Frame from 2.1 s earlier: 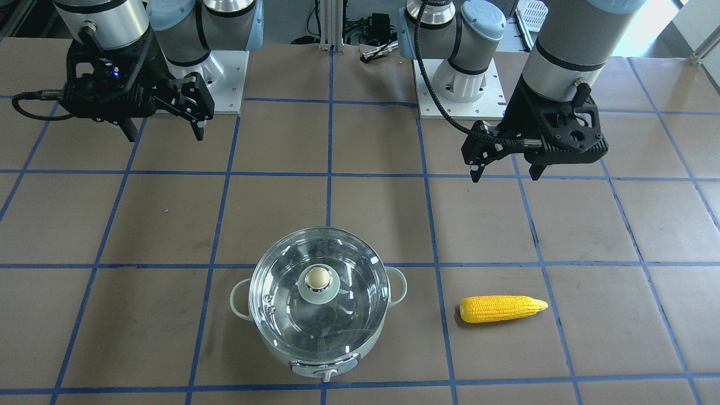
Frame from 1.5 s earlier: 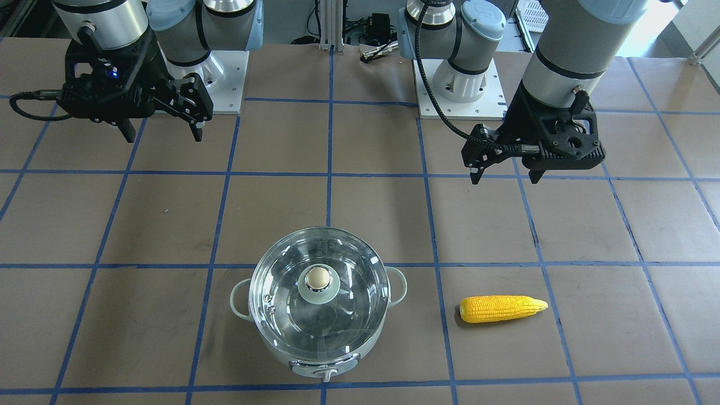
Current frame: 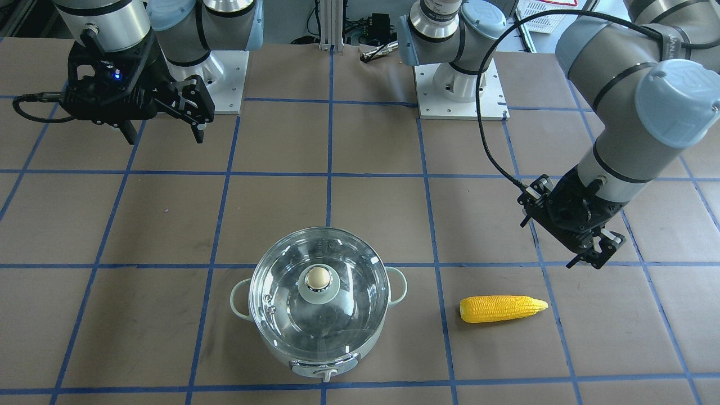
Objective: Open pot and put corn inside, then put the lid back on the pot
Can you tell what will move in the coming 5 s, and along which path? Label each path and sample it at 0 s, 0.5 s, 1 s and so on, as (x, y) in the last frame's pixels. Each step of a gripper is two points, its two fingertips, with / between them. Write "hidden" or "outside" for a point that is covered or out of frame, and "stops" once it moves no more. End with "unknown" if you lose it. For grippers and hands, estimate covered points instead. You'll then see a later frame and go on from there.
glass pot lid: (318, 291) (318, 291) (318, 291) (318, 291) (318, 291) (318, 291) (319, 290) (319, 288) (293, 262) (240, 212) (208, 183)
yellow corn cob: (502, 308) (502, 308) (502, 308) (502, 308) (502, 308) (502, 308) (504, 308) (507, 307) (505, 299) (497, 282) (434, 277)
robot's left gripper: (567, 262)/(524, 226) (565, 290)/(531, 249) (540, 306)/(515, 264) (524, 310)/(505, 268) (517, 312)/(499, 272) (518, 319)/(500, 279) (516, 324)/(499, 284) (513, 319)/(501, 293) (530, 312)/(521, 294) (529, 292)/(518, 275) (435, 271)/(424, 257)
robot's right gripper: (199, 143)/(137, 143) (196, 168)/(132, 170) (256, 245)/(194, 245) (335, 278)/(281, 275) (341, 284)/(289, 281) (339, 286)/(292, 283) (331, 287)/(301, 286) (332, 288)/(304, 287) (321, 261)/(290, 261) (256, 201)/(223, 202) (216, 151)/(182, 152)

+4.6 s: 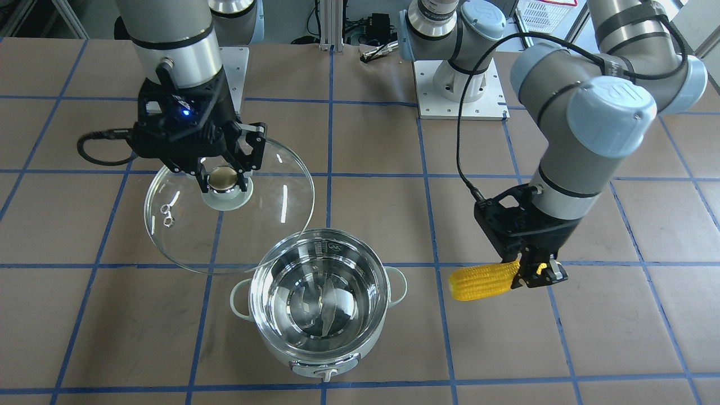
glass pot lid: (229, 202) (202, 178) (177, 155) (177, 155) (177, 155) (177, 156) (177, 158) (186, 175) (236, 221) (286, 258) (320, 285)
yellow corn cob: (495, 279) (419, 277) (347, 275) (338, 281) (329, 287) (322, 293) (321, 299) stops
robot's left gripper: (513, 286)/(503, 271) (420, 270)/(410, 257) (365, 281)/(354, 268) (342, 289)/(333, 276) (335, 291)/(326, 279) (339, 297)/(319, 268) (365, 286)/(335, 249) (463, 269)/(418, 236) (518, 249)/(463, 233) (525, 199)/(470, 200) (518, 186)/(465, 188)
robot's right gripper: (243, 190)/(209, 190) (212, 145)/(178, 146) (189, 141)/(155, 143) (190, 142)/(156, 144) (190, 142)/(156, 144) (190, 142)/(156, 144) (190, 142)/(156, 144) (192, 157)/(157, 159) (247, 204)/(213, 207) (313, 255)/(282, 257) (337, 276)/(308, 278)

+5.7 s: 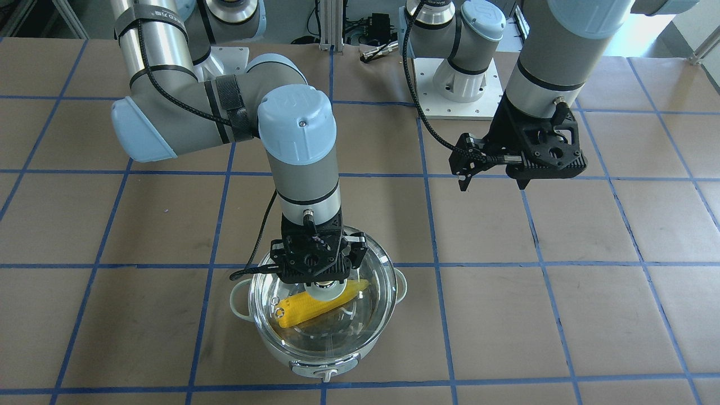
robot's right gripper: (338, 282)/(310, 284) (336, 283)/(308, 286) (335, 284)/(307, 286) (334, 284)/(306, 286) (334, 286)/(307, 289) (334, 287)/(306, 290) (334, 287)/(306, 289) (336, 287)/(304, 290) (338, 275)/(284, 280) (261, 210)/(200, 211) (201, 142)/(137, 140)

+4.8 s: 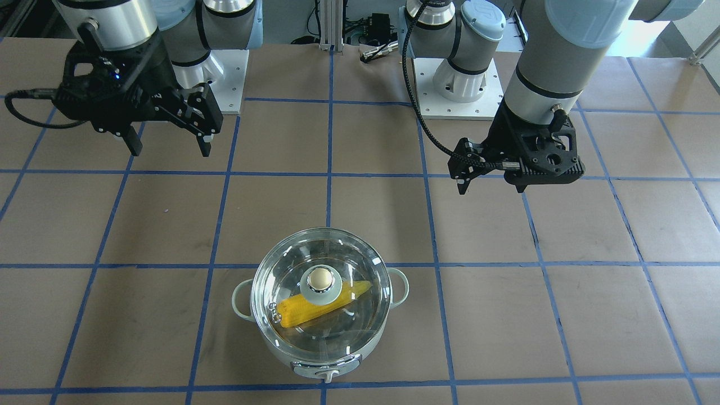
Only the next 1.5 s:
robot's right gripper: (206, 156)/(142, 154) (202, 136)/(139, 135) stops

